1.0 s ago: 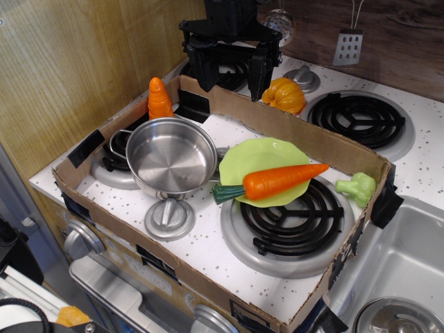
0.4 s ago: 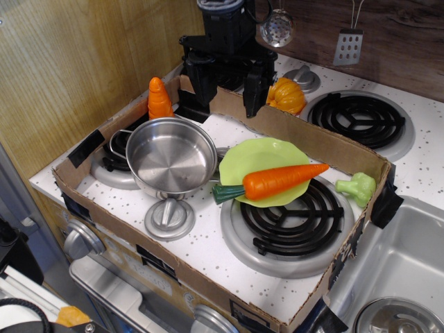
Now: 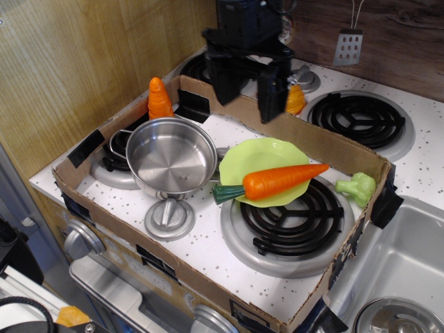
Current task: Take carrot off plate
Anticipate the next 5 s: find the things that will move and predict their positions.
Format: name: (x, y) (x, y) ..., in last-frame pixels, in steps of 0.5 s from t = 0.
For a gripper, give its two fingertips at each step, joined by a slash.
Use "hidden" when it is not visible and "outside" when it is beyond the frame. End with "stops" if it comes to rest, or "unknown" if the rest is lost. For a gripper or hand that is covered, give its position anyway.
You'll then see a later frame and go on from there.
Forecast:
orange toy carrot with green stem: (271, 182) (271, 182) (271, 182) (271, 182) (271, 182) (271, 181) (268, 178) (254, 162) (212, 160) (187, 167) (164, 182)
black robot gripper: (224, 104)/(266, 122) (234, 134)/(263, 162) (243, 146)/(266, 184) (244, 161)/(265, 199) (239, 173)/(259, 211) (244, 183)/(258, 207) (242, 182)/(256, 205) (228, 167)/(242, 190) (182, 160)/(186, 183) (166, 164)/(159, 186) (153, 177)/(137, 198)

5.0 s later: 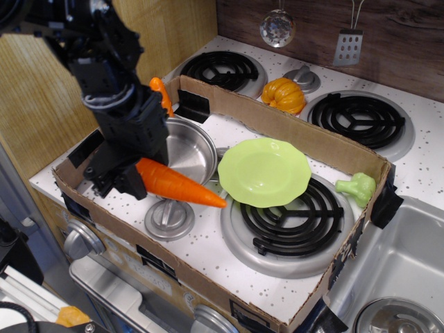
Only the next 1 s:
orange toy carrot with green stem: (164, 182) (161, 201) (160, 209)
black robot gripper: (153, 177)/(137, 198) (151, 196)/(137, 218) (151, 203)/(137, 226)

